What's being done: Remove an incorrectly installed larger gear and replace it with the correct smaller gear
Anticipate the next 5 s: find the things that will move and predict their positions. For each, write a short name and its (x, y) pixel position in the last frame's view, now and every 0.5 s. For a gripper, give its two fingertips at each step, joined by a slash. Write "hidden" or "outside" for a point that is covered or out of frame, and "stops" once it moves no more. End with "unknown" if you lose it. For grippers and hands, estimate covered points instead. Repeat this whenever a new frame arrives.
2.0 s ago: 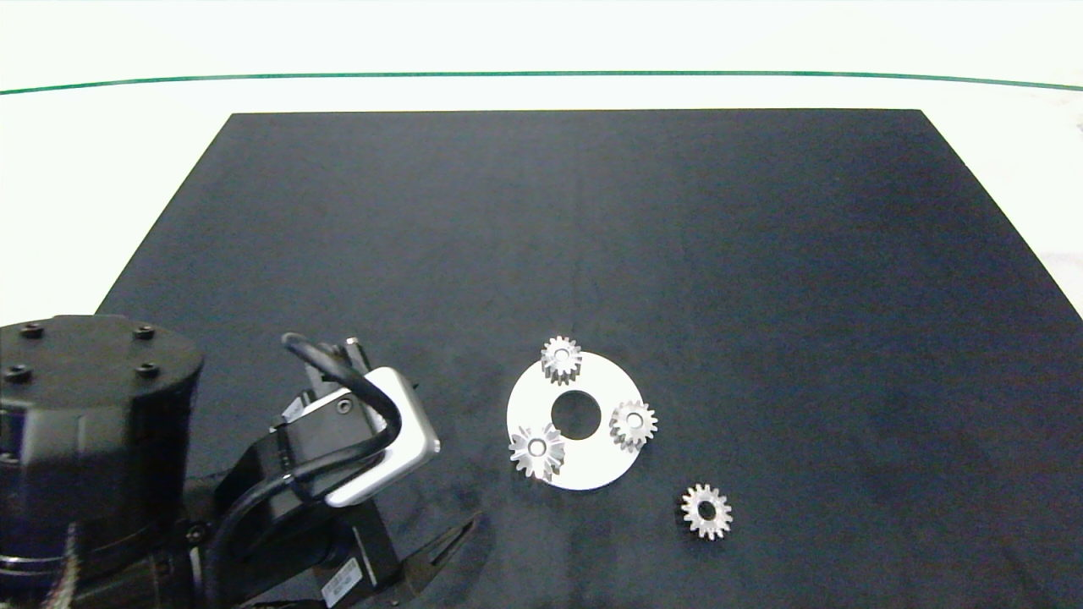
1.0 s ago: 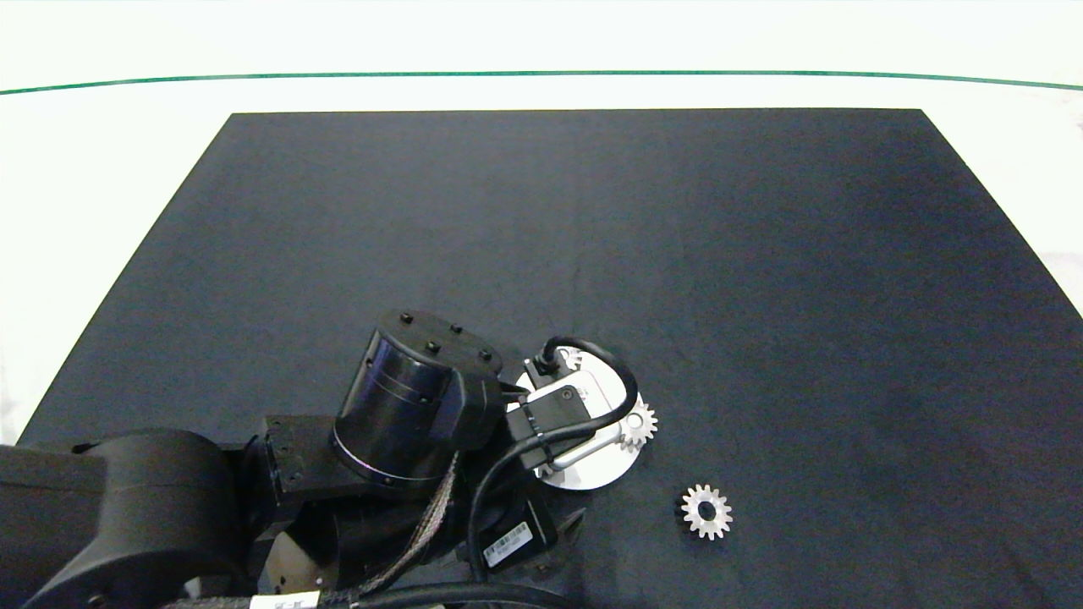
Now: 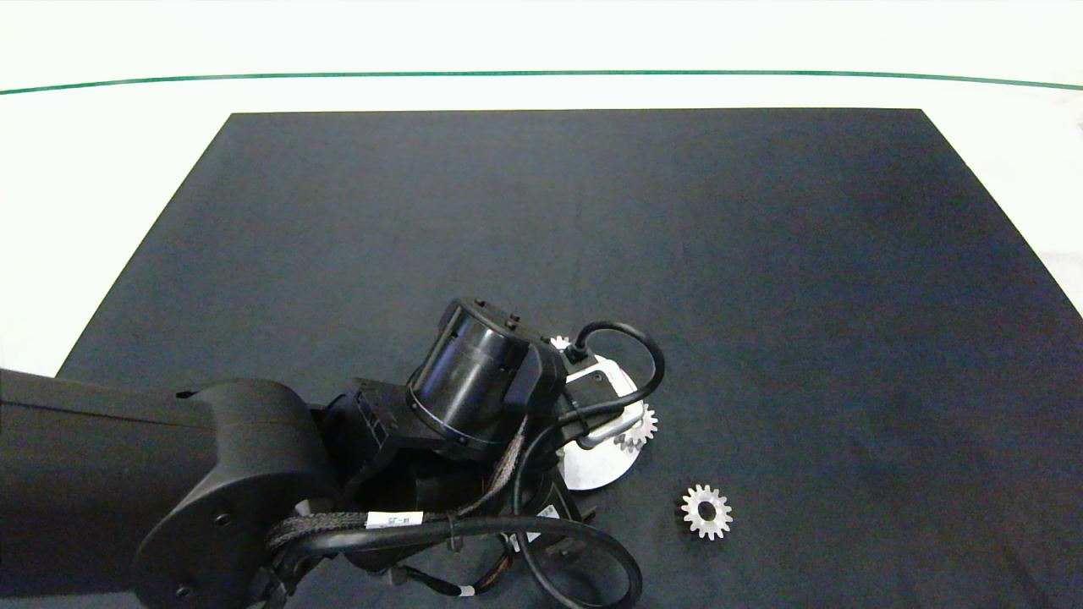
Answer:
robot's left gripper: (542, 407)/(591, 512) (537, 406)/(585, 505) (540, 414)/(579, 496) (541, 423)/(574, 490) (544, 432)/(568, 483) (546, 441)/(563, 477) (546, 442)/(562, 477) (539, 438)/(555, 474) (543, 427)/(559, 463) (523, 393)/(571, 497) (508, 411)/(554, 519)

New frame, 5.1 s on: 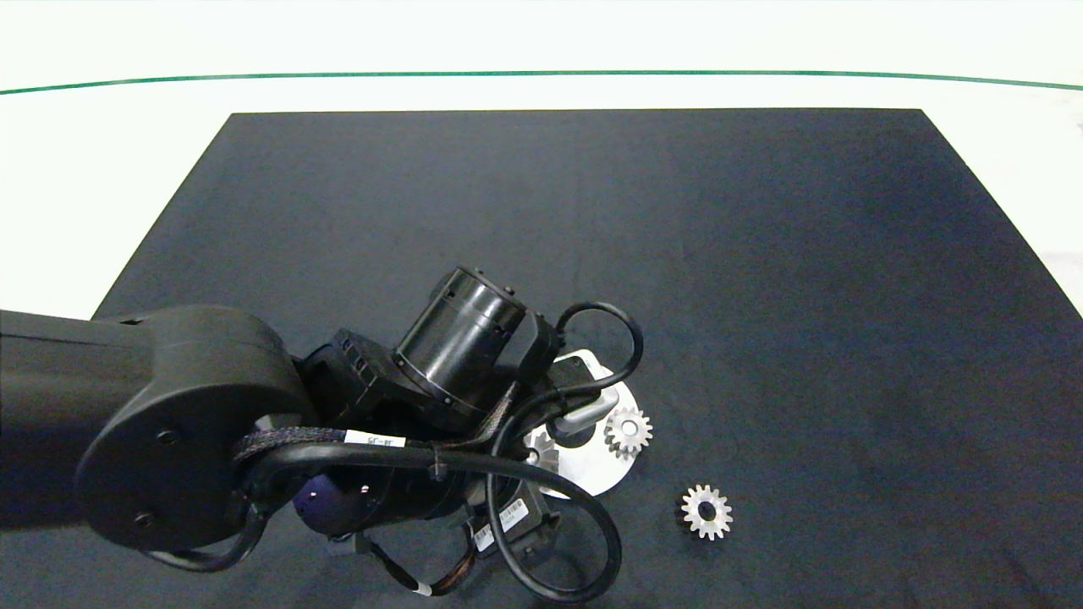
robot's left gripper: (508, 413)/(555, 521) (521, 410)/(570, 511) (521, 422)/(564, 513) (523, 428)/(559, 505) (526, 439)/(554, 499) (530, 449)/(550, 493) (532, 458)/(545, 488) (533, 454)/(547, 483) (526, 460)/(540, 490) (524, 458)/(538, 490) (508, 423)/(558, 533)

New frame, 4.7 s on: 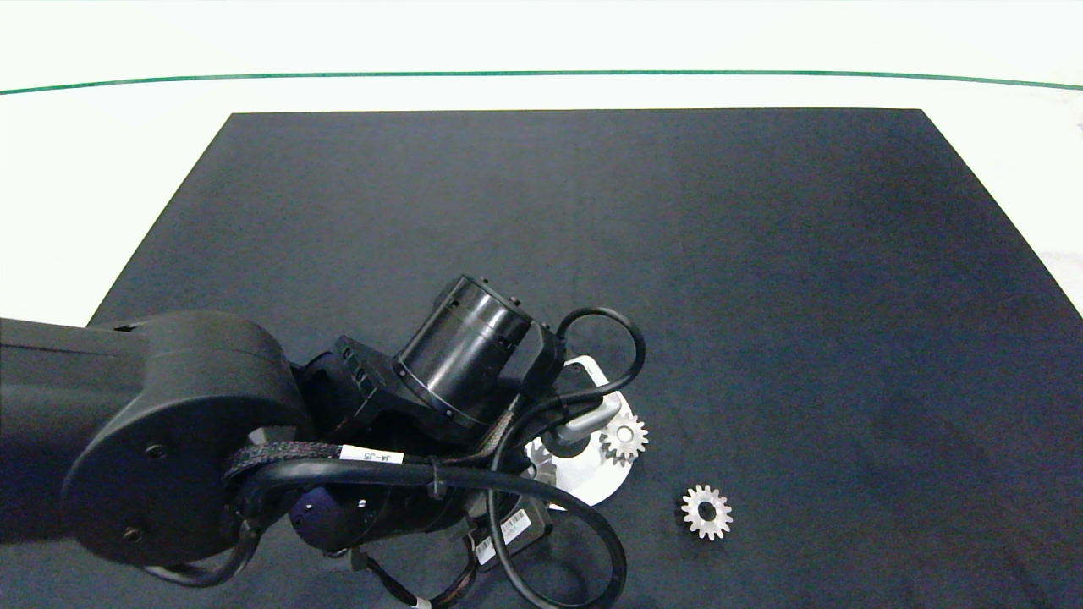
larger silver gear: (528, 464) (528, 464) (528, 464) (528, 464) (528, 464) (528, 464) (528, 464) (528, 463) (528, 459) (525, 454) (501, 428)
robot's left gripper: (524, 459)/(538, 490) (508, 423)/(558, 533) (511, 432)/(561, 538) (521, 438)/(566, 534) (527, 444)/(565, 523) (528, 450)/(558, 512) (531, 457)/(554, 503) (534, 462)/(548, 492) (533, 456)/(548, 484) (531, 447)/(547, 477) (515, 419)/(532, 449)

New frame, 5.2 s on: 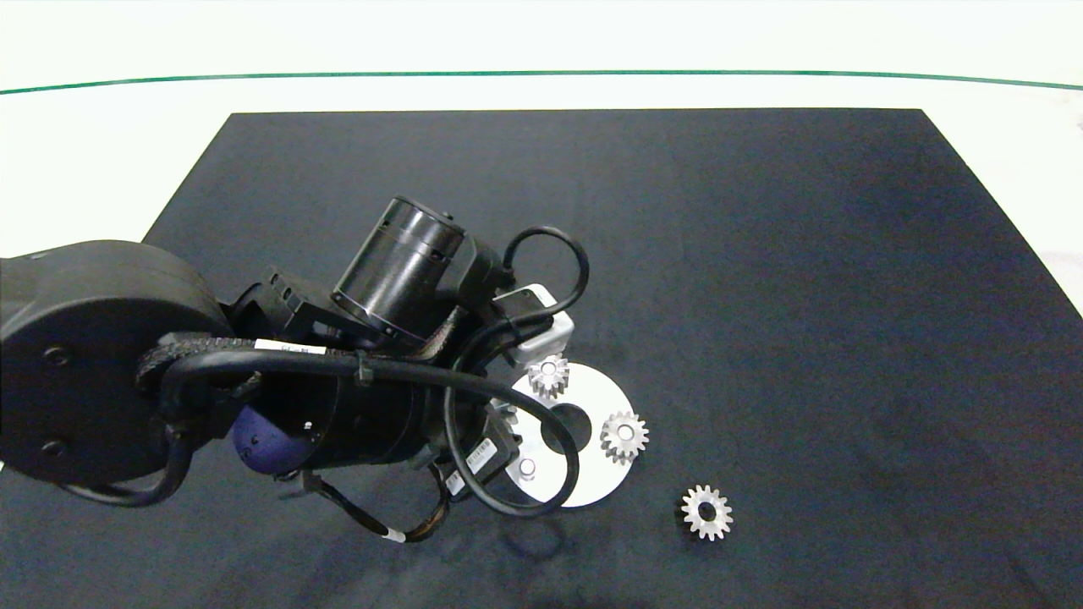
larger silver gear: (491, 418) (429, 371) (400, 361) (391, 366) stops
robot's left gripper: (489, 399)/(505, 426) (431, 373)/(448, 394) (398, 360)/(414, 377) (374, 339)/(432, 400) (344, 310)/(414, 371) (239, 268)/(338, 328) outside/(125, 360) outside/(15, 371) outside outside outside
robot's right gripper: outside outside outside outside outside outside (986, 598)/(1040, 465) (845, 590)/(887, 466) (730, 567)/(775, 450) (674, 552)/(721, 446) (660, 555)/(703, 459)

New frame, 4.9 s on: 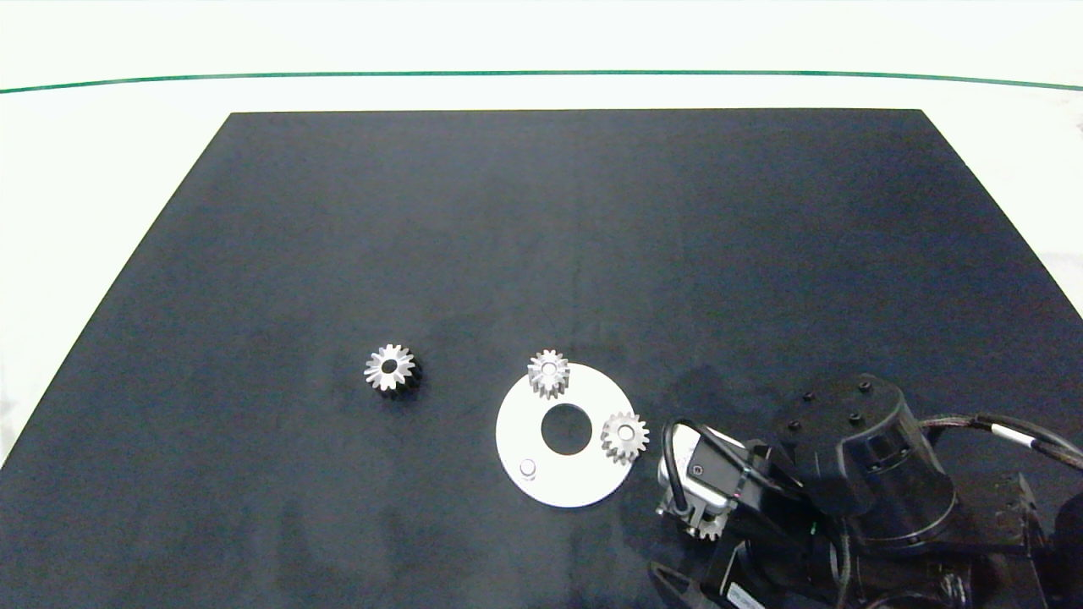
small silver gear: (706, 513) (706, 513) (706, 513) (706, 512) (709, 511) (712, 510) (700, 470) (652, 448) (582, 451) (544, 464) (536, 463)
robot's right gripper: (662, 559)/(706, 459) (660, 545)/(698, 464) (673, 531)/(704, 467) (689, 530)/(713, 481) (696, 521)/(712, 487) (702, 518)/(714, 492) (692, 478)/(706, 452) (644, 458)/(659, 430) (576, 463)/(592, 435) (535, 473)/(550, 445) (524, 476)/(539, 449)

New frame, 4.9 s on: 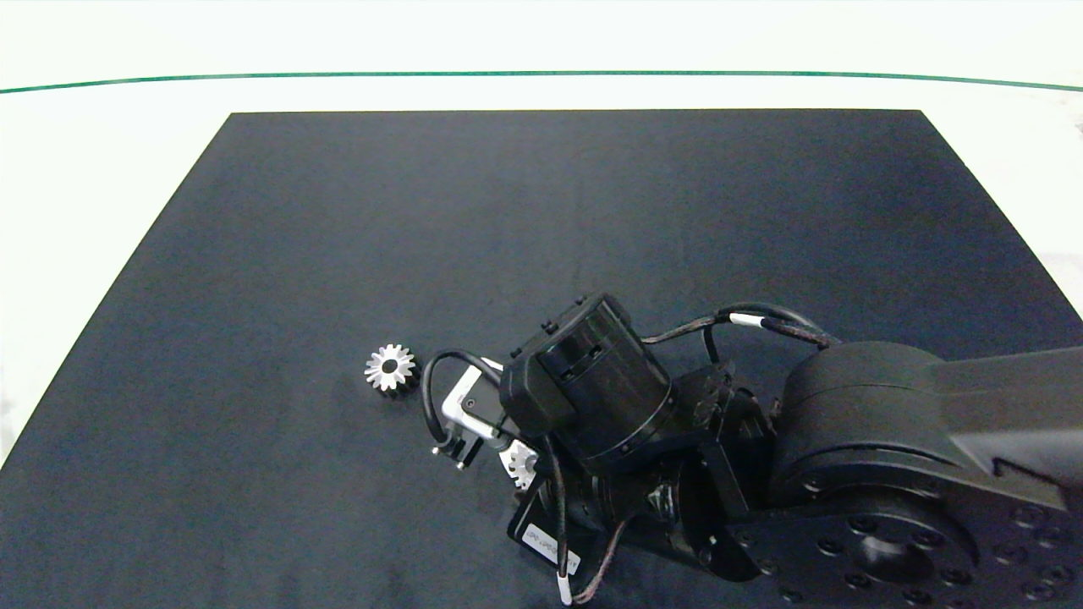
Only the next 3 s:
robot's right gripper: (525, 476)/(540, 449) (520, 473)/(536, 447) (517, 466)/(533, 440) (517, 472)/(533, 445) (528, 476)/(543, 450) (506, 516)/(563, 413) (519, 480)/(583, 380)

